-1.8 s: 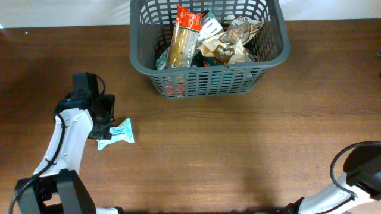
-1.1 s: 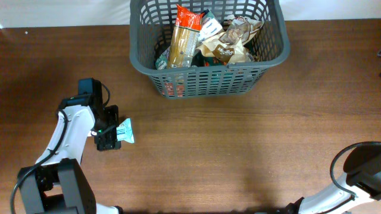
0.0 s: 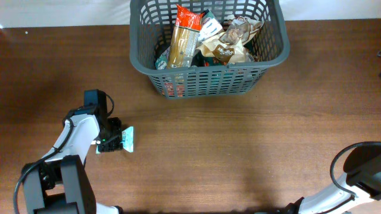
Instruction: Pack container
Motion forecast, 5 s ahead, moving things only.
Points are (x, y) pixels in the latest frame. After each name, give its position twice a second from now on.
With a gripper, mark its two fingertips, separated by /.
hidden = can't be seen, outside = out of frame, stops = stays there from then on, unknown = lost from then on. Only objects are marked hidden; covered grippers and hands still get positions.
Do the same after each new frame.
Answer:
teal snack packet: (115, 140) (115, 120) hidden hidden hidden hidden (172, 17) (169, 28) (162, 45) (157, 56) (157, 56)
robot's left gripper: (119, 147)/(119, 137) (117, 117)/(118, 117) (82, 20)/(82, 19) outside outside outside (168, 18)/(168, 18) (166, 33)/(166, 33) (162, 34)/(170, 33) (161, 28)/(172, 27) outside

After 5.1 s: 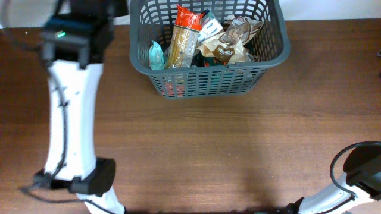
robot's left gripper: outside outside/(12, 16) outside outside outside outside outside outside/(29, 191) outside/(58, 187) (55, 137)/(106, 140) (79, 120)/(119, 123)

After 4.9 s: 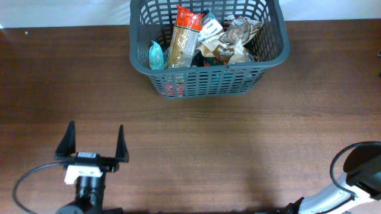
robot's left gripper: (75, 121)/(117, 124) (84, 124)/(121, 124) (92, 128)/(126, 128) (94, 133)/(127, 132) stops
robot's right gripper: outside outside outside outside outside outside outside outside outside (378, 32)/outside (340, 73)/(378, 89)

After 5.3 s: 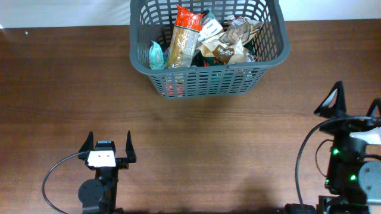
robot's right gripper: (339, 83)/(376, 98) (317, 102)/(351, 110) (315, 113)/(349, 120) (314, 116)/(347, 122) (313, 117)/(345, 123) (311, 119)/(343, 124) (300, 118)/(329, 125) (286, 122)/(316, 128) (274, 127)/(305, 128) stops

